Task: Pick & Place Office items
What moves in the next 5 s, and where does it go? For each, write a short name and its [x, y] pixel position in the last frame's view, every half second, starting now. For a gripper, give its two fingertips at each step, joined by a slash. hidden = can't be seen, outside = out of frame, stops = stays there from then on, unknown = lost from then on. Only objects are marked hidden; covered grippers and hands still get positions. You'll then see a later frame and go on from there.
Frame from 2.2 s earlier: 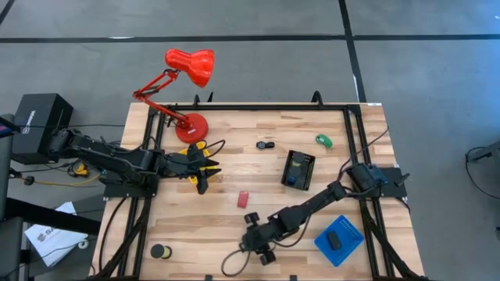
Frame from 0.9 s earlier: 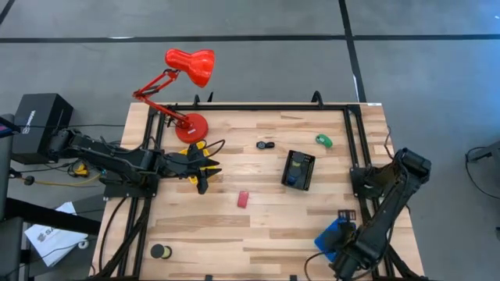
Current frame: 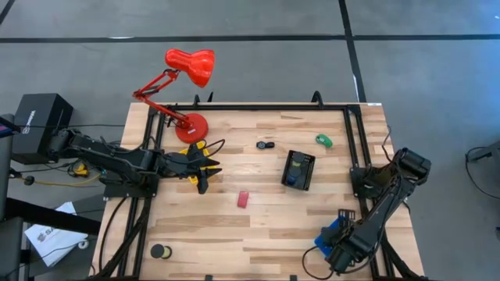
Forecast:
robot's right gripper: [342, 242]/[342, 230] [343, 245]/[344, 231] [329, 228]/[329, 214] [324, 184]/[328, 172] [326, 152]/[335, 145] [324, 148]/[333, 141] [323, 147]/[332, 139] [325, 144]/[330, 139] [329, 142]/[329, 141] [324, 136]/[324, 136] [314, 147]/[314, 147]

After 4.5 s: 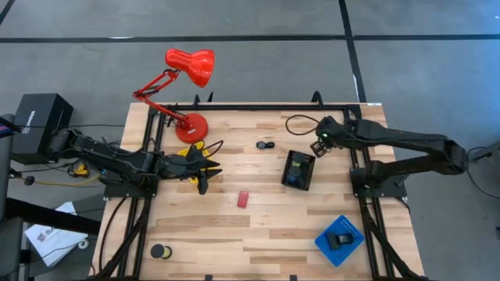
green tape dispenser: [326, 142] [320, 149] [314, 156] [314, 151] [311, 149] [296, 155] [279, 154] [260, 160] [250, 165] stops
robot's left gripper: [220, 165]/[222, 170] [220, 165]/[222, 170] [221, 165]/[222, 170] [221, 165]/[223, 170] [224, 156]/[226, 161] [224, 156]/[226, 161] [224, 155]/[226, 161] [227, 156]/[229, 161] [240, 159]/[242, 164] [248, 160]/[250, 166] [250, 159]/[251, 165]
robot's right gripper: [324, 136]/[324, 136] [314, 147]/[314, 147] [312, 149]/[312, 149] [317, 137]/[317, 136] [307, 142]/[307, 141] [289, 149]/[289, 149] [275, 149]/[275, 148] [253, 157]/[252, 156] [244, 160]/[244, 159] [244, 162]/[244, 161] [248, 166]/[247, 165]

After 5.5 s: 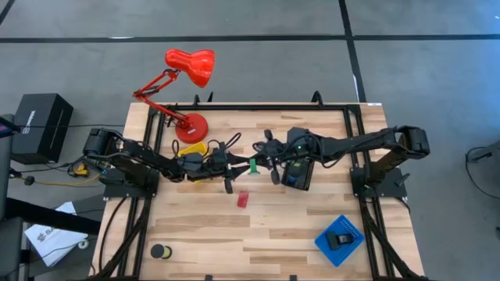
green tape dispenser: [253, 165] [252, 167] [252, 168] [250, 165] [246, 161] [240, 159] [228, 161] [216, 163] [208, 165] stops
robot's left gripper: [250, 159]/[251, 165] [250, 159]/[251, 165] [252, 161]/[253, 166] [253, 164]/[253, 165] [252, 162]/[252, 162] [248, 155]/[249, 155] [239, 149]/[239, 150] [213, 152]/[213, 153] [208, 163]/[208, 164] [206, 160]/[208, 162] [206, 156]/[210, 160]
robot's right gripper: [247, 161]/[247, 160] [246, 166]/[246, 165] [246, 166]/[246, 165] [247, 166]/[246, 165] [250, 166]/[250, 161] [259, 165]/[259, 160] stops

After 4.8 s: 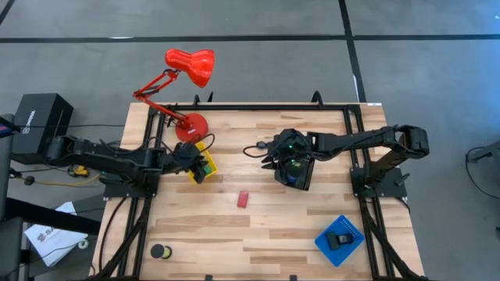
robot's left gripper: [205, 158]/[208, 162] [210, 154]/[214, 158] [214, 151]/[217, 154] stops
robot's right gripper: [262, 167]/[262, 163] [260, 166]/[260, 162] [259, 191]/[257, 186] [252, 201]/[250, 197] [245, 208]/[242, 204] [245, 210]/[242, 207] [246, 204]/[242, 201] [250, 207]/[246, 203] [246, 202]/[242, 199] [249, 208]/[237, 199] [246, 202]/[235, 194]

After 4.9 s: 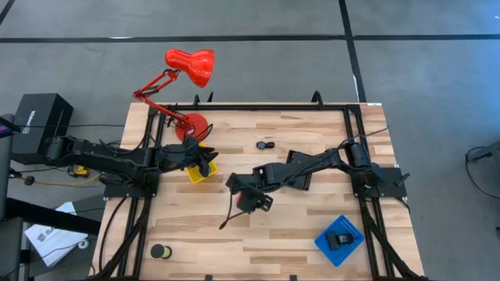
small red box: [241, 199] [241, 199] [241, 199] [241, 200] [241, 200] [244, 205] [248, 205] [261, 206] hidden hidden hidden
robot's right gripper: [247, 201]/[235, 193] [246, 204]/[234, 196] [248, 202]/[236, 195] [248, 203]/[238, 195] [246, 202]/[241, 197] [251, 210]/[248, 204] [257, 210]/[255, 203] [269, 212]/[267, 204] [289, 213]/[288, 205] [311, 219]/[310, 210] [341, 242]/[340, 233]

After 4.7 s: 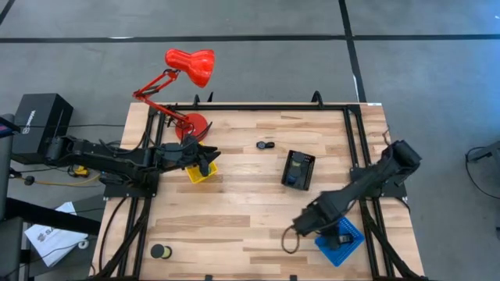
robot's left gripper: [218, 149]/[220, 152] [218, 148]/[221, 152] [218, 148]/[221, 152] [218, 147]/[221, 151] [218, 147]/[221, 151] [219, 147]/[221, 151] [226, 156]/[226, 161] [227, 169]/[225, 175] [225, 175]/[222, 183] [228, 185]/[227, 195] [227, 201]/[224, 214]
robot's right gripper: [331, 229]/[331, 219] [340, 253]/[338, 242] [338, 247]/[337, 241] [321, 224]/[321, 223] [294, 193]/[294, 192] [289, 191]/[289, 191] [290, 191]/[290, 191] [285, 190]/[284, 189] [272, 196]/[271, 190] stops

